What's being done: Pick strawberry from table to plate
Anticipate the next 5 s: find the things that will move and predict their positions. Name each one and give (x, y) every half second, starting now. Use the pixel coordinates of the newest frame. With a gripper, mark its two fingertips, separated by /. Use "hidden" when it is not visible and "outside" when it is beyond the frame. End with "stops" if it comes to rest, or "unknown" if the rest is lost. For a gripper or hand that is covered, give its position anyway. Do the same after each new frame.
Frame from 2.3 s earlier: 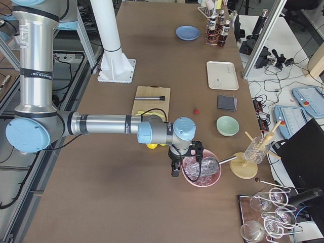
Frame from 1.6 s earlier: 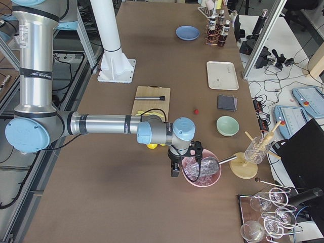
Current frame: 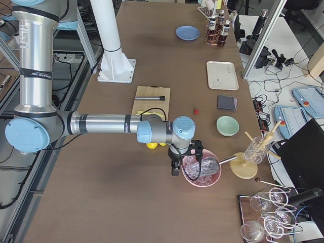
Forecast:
blue plate: (188, 33) (188, 33) (188, 33) (188, 33) (188, 33) (188, 33) (188, 33) (188, 33) (188, 34) (189, 41) (189, 49)
robot's left gripper: outside outside outside (193, 8)/(190, 11) (192, 19)/(189, 22) (191, 22)/(188, 25) (190, 24)/(187, 27) (190, 25)/(187, 28) (189, 27)/(188, 28) (192, 27)/(192, 27) (192, 39)/(192, 39)
robot's right gripper: (173, 156)/(174, 173) (175, 154)/(175, 171) (178, 147)/(179, 164) (185, 142)/(188, 158) (186, 140)/(190, 157) stops

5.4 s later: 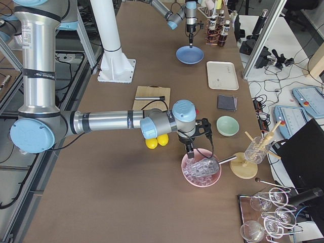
blue plate: (190, 55) (187, 64) (185, 68) (185, 69) stops
red strawberry: (196, 111) (196, 111) hidden hidden hidden hidden (196, 111) (196, 111) (196, 109) (196, 106) (196, 101)
robot's left gripper: (190, 49)/(190, 49) (187, 59)/(187, 59) (185, 61)/(185, 61) (186, 58)/(186, 59) (190, 36)/(189, 39) (196, 11)/(194, 14) outside outside stops
robot's right gripper: (186, 139)/(190, 155) (186, 139)/(190, 155) (186, 138)/(190, 154) (187, 132)/(191, 147) (194, 114)/(196, 127) (195, 101)/(195, 112) (197, 101)/(198, 111) (200, 106)/(201, 116) (198, 107)/(199, 116) (197, 107)/(198, 115) (199, 101)/(198, 105)

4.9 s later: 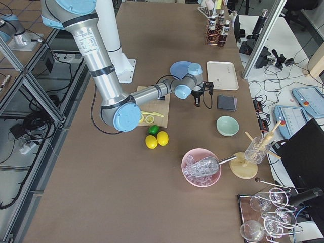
red strawberry: (196, 104) (193, 83) hidden hidden hidden hidden (184, 72) stops
robot's right gripper: (198, 103)/(198, 107) (197, 84)/(196, 87) (188, 68)/(186, 70) (187, 67)/(186, 70) (188, 70)/(186, 73) (187, 72)/(185, 75) (190, 67)/(187, 74) (201, 68)/(198, 77) (205, 97)/(206, 107) (198, 128)/(202, 142) (187, 149)/(190, 165)

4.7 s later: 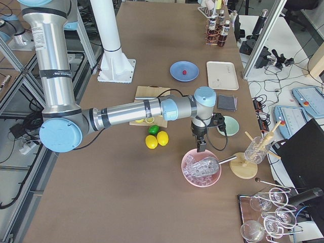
robot's right gripper: (195, 136)/(199, 151) (185, 153)/(188, 169) (180, 160)/(181, 177) stops

